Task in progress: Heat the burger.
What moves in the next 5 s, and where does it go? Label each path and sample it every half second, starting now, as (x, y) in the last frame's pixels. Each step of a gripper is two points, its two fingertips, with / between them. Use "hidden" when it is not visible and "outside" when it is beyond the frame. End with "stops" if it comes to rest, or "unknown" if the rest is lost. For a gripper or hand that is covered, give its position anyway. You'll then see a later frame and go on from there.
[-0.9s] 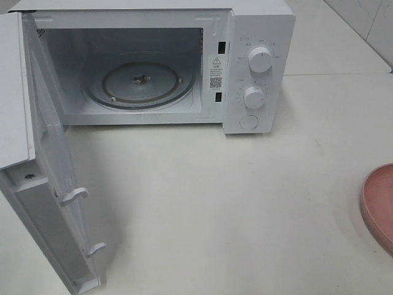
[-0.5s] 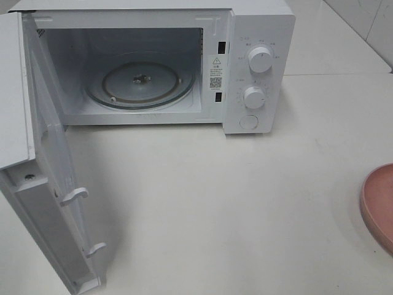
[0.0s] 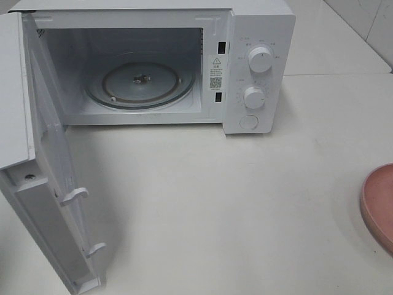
white microwave door: (42, 147) (42, 147) (64, 138) (86, 129) (109, 112) (123, 84) (124, 79) (124, 78) (124, 76) stops
black robot gripper: outside outside outside outside (73, 112)/(68, 159) (118, 100)/(119, 142) (155, 84)/(162, 121) (183, 67)/(196, 98) (206, 55)/(221, 82) (209, 55)/(224, 81) (209, 57)/(225, 81)

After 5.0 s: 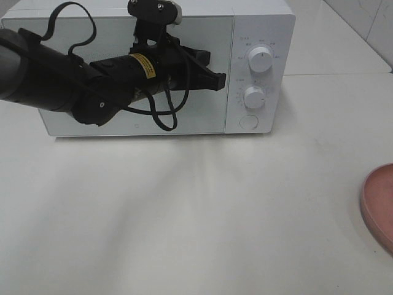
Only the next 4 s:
black robot gripper: (209, 57)/(225, 81) (247, 90)/(252, 102) (229, 122)/(226, 143) (123, 115)/(123, 150) (38, 109)/(41, 156) outside outside outside outside

